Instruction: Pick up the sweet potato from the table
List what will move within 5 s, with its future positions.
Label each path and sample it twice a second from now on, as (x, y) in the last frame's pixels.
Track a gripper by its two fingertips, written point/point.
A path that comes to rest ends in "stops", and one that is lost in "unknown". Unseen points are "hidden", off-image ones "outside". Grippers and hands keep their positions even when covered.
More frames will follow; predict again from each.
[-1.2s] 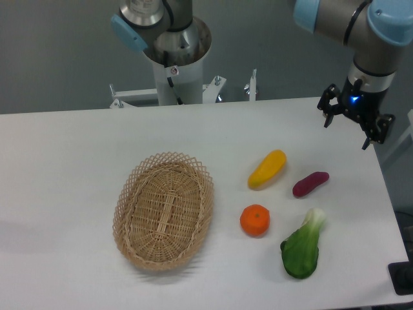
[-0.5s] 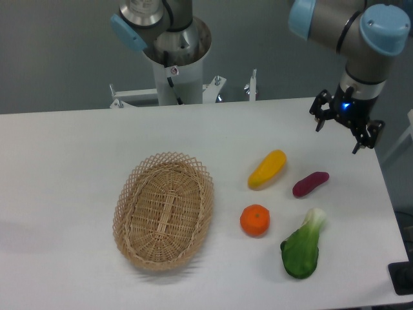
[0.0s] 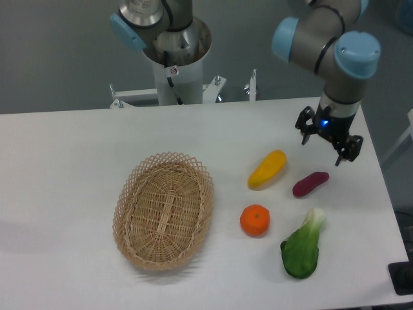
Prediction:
purple sweet potato: (310, 184) (310, 184) (310, 184) (310, 184) (310, 184) (309, 184) (308, 184) (312, 185) (318, 187) (311, 189) (304, 191)
gripper: (337, 162)/(306, 143) (325, 174)/(297, 154) (330, 184)/(303, 163) (329, 189)/(303, 168) (324, 188)/(298, 168) (318, 185)/(303, 174) (319, 184)/(308, 175) (318, 183)/(310, 176) (328, 184)/(319, 179) (317, 187)/(307, 183) (313, 188)/(303, 185)

